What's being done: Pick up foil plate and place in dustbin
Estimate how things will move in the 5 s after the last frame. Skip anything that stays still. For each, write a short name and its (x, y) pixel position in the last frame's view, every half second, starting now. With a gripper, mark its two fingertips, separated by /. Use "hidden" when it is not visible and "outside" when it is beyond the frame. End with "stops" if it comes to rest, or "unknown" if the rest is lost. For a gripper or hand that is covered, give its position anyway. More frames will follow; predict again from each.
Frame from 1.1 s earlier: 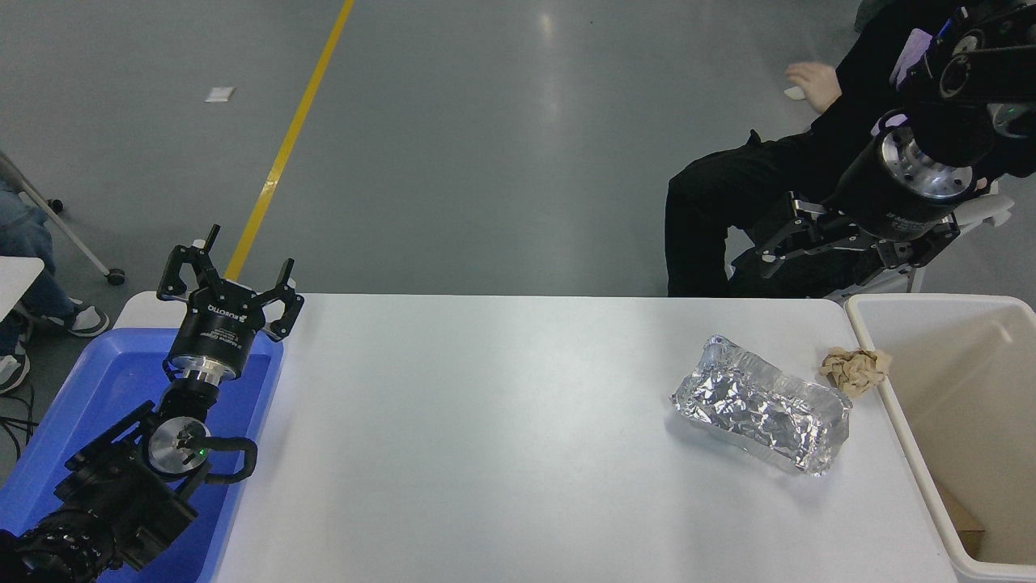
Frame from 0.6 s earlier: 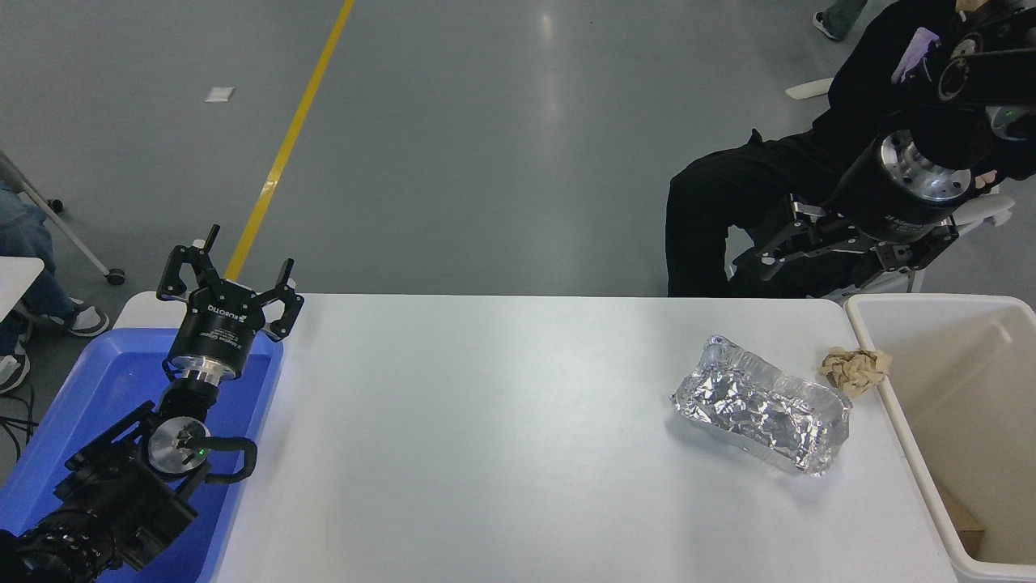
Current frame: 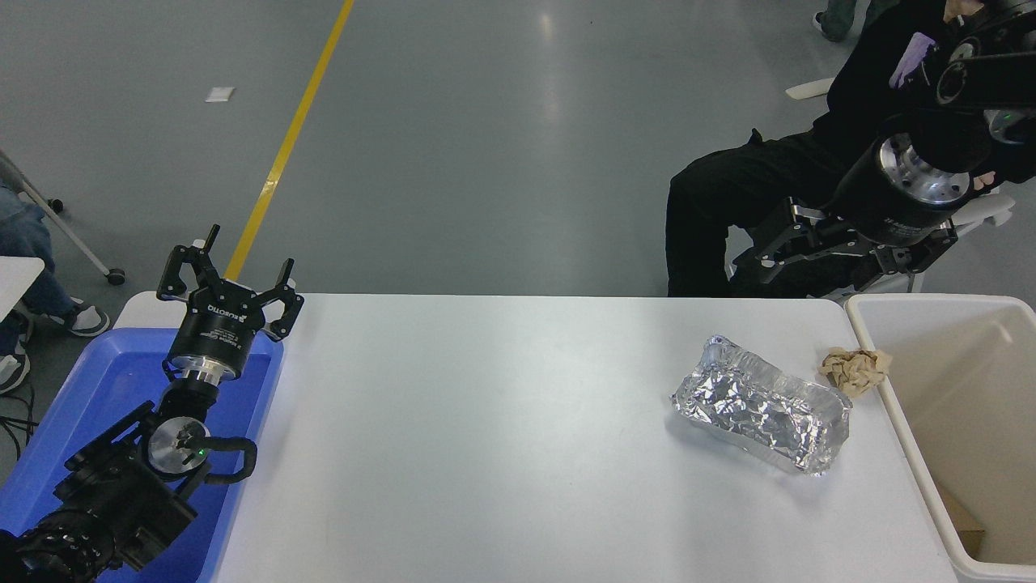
crumpled foil tray: (761, 405) (761, 405) (761, 405) (761, 405) (761, 405) (761, 410) (759, 392) (774, 317) (820, 250) (900, 276) (969, 347)
robot's right gripper: (775, 277)/(862, 284) (780, 292)/(866, 300) (806, 335)/(883, 356) (815, 401)/(882, 430) (824, 438)/(867, 459) (835, 458)/(835, 458) (831, 443)/(831, 443) (875, 337)/(875, 337) (905, 238)/(905, 238) (1024, 335)/(1024, 335) outside

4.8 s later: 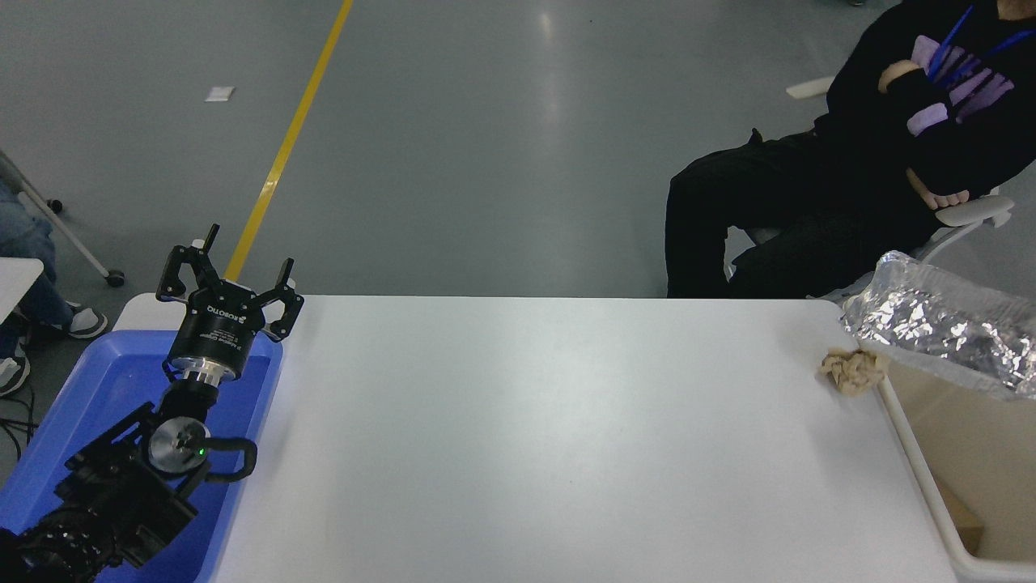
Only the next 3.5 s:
crumpled foil tray: (952, 327) (990, 372) (1000, 384) (983, 425) hidden hidden hidden hidden
robot's right gripper: outside outside outside outside outside (988, 368)/outside (889, 336)/(984, 361) (822, 321)/(918, 328)

